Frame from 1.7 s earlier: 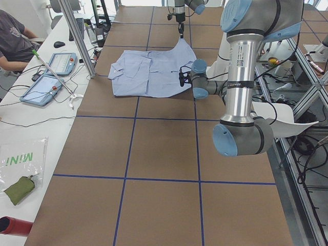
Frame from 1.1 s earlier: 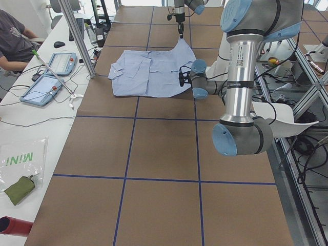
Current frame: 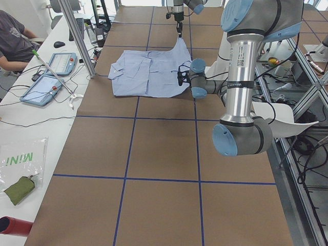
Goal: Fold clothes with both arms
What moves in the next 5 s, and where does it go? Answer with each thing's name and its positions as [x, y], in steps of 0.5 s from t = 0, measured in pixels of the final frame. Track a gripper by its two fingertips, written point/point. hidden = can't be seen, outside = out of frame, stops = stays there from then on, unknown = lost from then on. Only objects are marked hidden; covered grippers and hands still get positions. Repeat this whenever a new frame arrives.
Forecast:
light blue shirt: [152, 71] [155, 70] [158, 68] [161, 68] [165, 68] [168, 69] [167, 71] [162, 73] [158, 73] stops
robot's left gripper: [191, 87]/[191, 87] [191, 81]/[191, 81] [195, 76]/[195, 76] [203, 71]/[203, 71] [209, 66]/[209, 66] [212, 66]/[212, 66] [200, 72]/[200, 72] [180, 74]/[180, 74] [164, 78]/[164, 78] [154, 81]/[154, 81] [146, 88]/[146, 88]
robot's right gripper: [181, 38]/[181, 38] [179, 34]/[179, 34] [183, 29]/[183, 29] [190, 27]/[190, 27] [196, 25]/[196, 25] [196, 26]/[196, 26] [184, 29]/[184, 29] [168, 34]/[168, 34] [153, 37]/[153, 38] [146, 40]/[146, 40] [144, 43]/[144, 43]

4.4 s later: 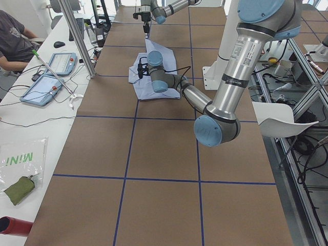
light blue shirt: [156, 73] [156, 73] [156, 74] [156, 74] [157, 75] [157, 75] [157, 75] [157, 75] [157, 75] [157, 75] [165, 71]
robot's left gripper: [156, 80]/[156, 80] [148, 86]/[148, 86] [143, 89]/[143, 89] [142, 92]/[142, 91] [139, 98]/[138, 87] [136, 97]/[135, 85] [136, 94]/[136, 82] stops
robot's right gripper: [148, 39]/[148, 39] [144, 42]/[144, 42] [143, 45]/[143, 45] [142, 46]/[142, 46] [138, 47]/[142, 45] [147, 46]/[150, 44] [163, 49]/[165, 47] [167, 52]/[169, 50] [169, 54]/[169, 53] [169, 52]/[169, 52] [179, 48]/[179, 48]

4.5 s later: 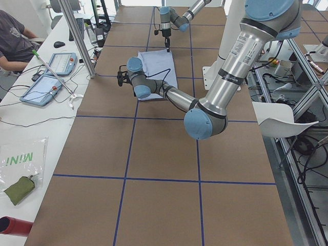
light blue shirt: [157, 75] [165, 71] [174, 68] [182, 64] stops
robot's left gripper: [136, 95]/[136, 83] [136, 94]/[135, 82] [136, 94]/[135, 82] [136, 93]/[135, 81] [142, 89]/[142, 76] [164, 85]/[161, 73] [180, 86]/[175, 77] [185, 90]/[180, 82] [187, 92]/[182, 84] [186, 90]/[183, 85] [184, 86]/[184, 86]
robot's right gripper: [169, 52]/[169, 52] [179, 48]/[179, 48] [197, 47]/[197, 47] [208, 43]/[208, 43] [202, 42]/[203, 41] [187, 36]/[189, 35] [178, 30]/[180, 31] stops

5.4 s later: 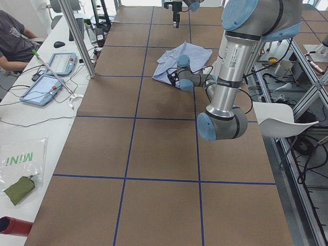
light blue shirt: [182, 64] [173, 68] [165, 73] [160, 74] [157, 75] [154, 75] stops
robot's left gripper: [179, 85]/[179, 85] [155, 86]/[155, 86] [134, 85]/[134, 85] [123, 78]/[123, 78] [122, 78]/[122, 77] [126, 84]/[125, 74] [137, 87]/[136, 75] [146, 85]/[146, 72] [148, 86]/[148, 73] stops
robot's right gripper: [175, 28]/[177, 28] [172, 26]/[175, 26] [171, 24]/[173, 25] [170, 23]/[172, 24] [169, 24]/[172, 25] [166, 30]/[167, 29] [158, 47]/[160, 41] [154, 60]/[154, 53] [153, 69]/[153, 61] [155, 71]/[154, 63] [157, 69]/[156, 61]

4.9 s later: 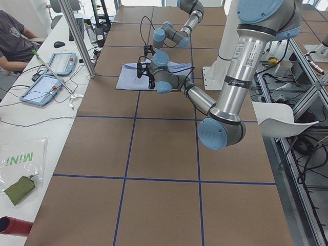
robot's left gripper: [150, 87]/[149, 74] [151, 87]/[151, 74] [155, 85]/[154, 73] [155, 83]/[155, 71] [161, 82]/[159, 70] [175, 84]/[173, 73] [184, 88]/[181, 79] [185, 89]/[183, 82] [186, 90]/[184, 84] [187, 89]/[185, 85] [186, 87]/[186, 85]
robot's right gripper: [156, 70]/[156, 61] [157, 68]/[157, 60] [156, 61]/[155, 53] [158, 56]/[156, 48] [162, 51]/[161, 44] [169, 48]/[169, 42] [175, 50]/[175, 45] stops

